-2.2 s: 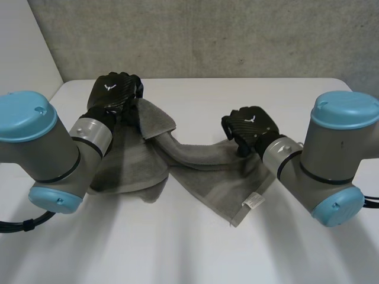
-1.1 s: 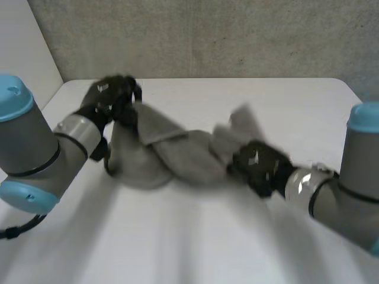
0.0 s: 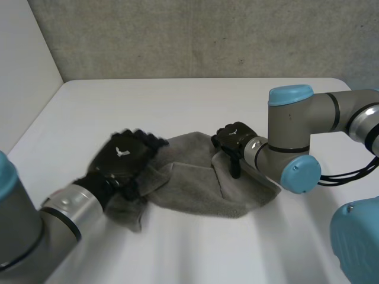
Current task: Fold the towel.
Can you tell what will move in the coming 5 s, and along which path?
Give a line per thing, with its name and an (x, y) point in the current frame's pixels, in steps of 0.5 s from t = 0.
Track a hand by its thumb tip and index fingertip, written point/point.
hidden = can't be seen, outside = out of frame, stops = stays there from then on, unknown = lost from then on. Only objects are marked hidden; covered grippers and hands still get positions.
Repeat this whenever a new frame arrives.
grey towel: (185, 176) (186, 175) (191, 154) (197, 127) (214, 138) (220, 139) (225, 141) (230, 142) stops
left hand: (135, 196)/(168, 143) (140, 190)/(155, 153) (127, 114)/(139, 92) (129, 77)/(146, 55) (175, 181)/(190, 132) (174, 178)/(190, 138) (174, 176)/(189, 143) (175, 173)/(191, 146) (182, 166)/(200, 137) (191, 177)/(208, 151) (189, 163)/(203, 139)
right hand: (236, 176)/(214, 145) (245, 156)/(229, 140) (270, 115)/(253, 96) (284, 70)/(270, 50) (300, 121)/(286, 101) (307, 122)/(294, 102) (313, 122)/(302, 102) (318, 122)/(308, 103) (318, 122)/(307, 103) (318, 123)/(307, 103) (320, 119)/(309, 100)

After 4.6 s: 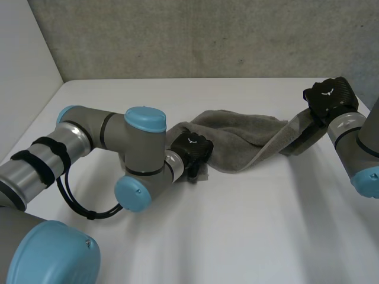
grey towel: (230, 142) (231, 139) (232, 136) (240, 133) (218, 88) (199, 82) (197, 121) (194, 137) (192, 143) stops
left hand: (193, 179)/(210, 154) (187, 158)/(201, 135) (182, 137)/(193, 117) (134, 102)/(142, 86) outside outside (106, 142)/(115, 125) (97, 161)/(114, 133) (87, 180)/(112, 144) (82, 187)/(110, 151) (83, 181)/(107, 148)
right hand: (318, 123)/(307, 104) (321, 118)/(309, 99) (323, 113)/(311, 95) (344, 96)/(325, 76) outside outside (293, 143)/(273, 120) (299, 147)/(281, 124) (306, 152)/(288, 129) (308, 155)/(290, 132) (307, 156)/(289, 133)

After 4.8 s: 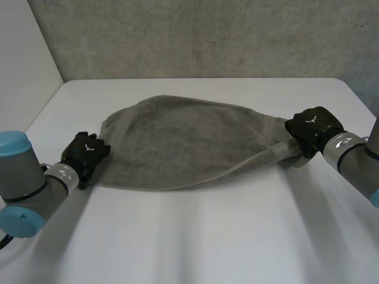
grey towel: (192, 143) (193, 140) (195, 143) (199, 152) (203, 161) (197, 124) (192, 108) (197, 137) (204, 150) stops
left hand: (82, 187)/(108, 150) (84, 173)/(105, 144) (84, 157)/(100, 133) (83, 135)/(95, 115) (81, 114)/(90, 98) (87, 102)/(94, 87) (86, 109)/(93, 92) (70, 139)/(80, 119) (69, 154)/(81, 133) (96, 150)/(107, 122) (106, 149)/(119, 115)
right hand: (307, 156)/(290, 133) (307, 157)/(289, 134) (309, 148)/(291, 126) (314, 125)/(297, 105) (320, 102)/(302, 84) (308, 94)/(292, 74) (303, 103)/(289, 81) (326, 129)/(308, 107) (340, 141)/(319, 120) (314, 138)/(300, 113) (309, 141)/(292, 105)

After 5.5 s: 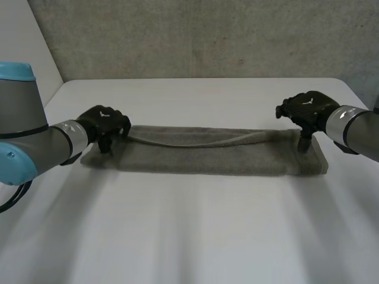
grey towel: (204, 151) (204, 149) (204, 148) (204, 149) (204, 149) (203, 149) (203, 148) (215, 149) (214, 152) (195, 155) (199, 155)
left hand: (106, 151)/(126, 135) (107, 155)/(127, 126) (109, 134)/(125, 98) (113, 106)/(123, 70) (113, 91)/(120, 57) (113, 75)/(118, 43) (111, 84)/(114, 44) (113, 127)/(119, 78) (112, 153)/(120, 99) (105, 153)/(113, 97) (111, 158)/(119, 102)
right hand: (303, 151)/(278, 116) (279, 155)/(258, 123) (289, 158)/(268, 121) (314, 168)/(291, 128) (316, 169)/(296, 137) (317, 170)/(300, 147) (321, 167)/(306, 148) (315, 127)/(300, 107) (245, 116)/(228, 96) (191, 159)/(170, 139) (254, 167)/(236, 147)

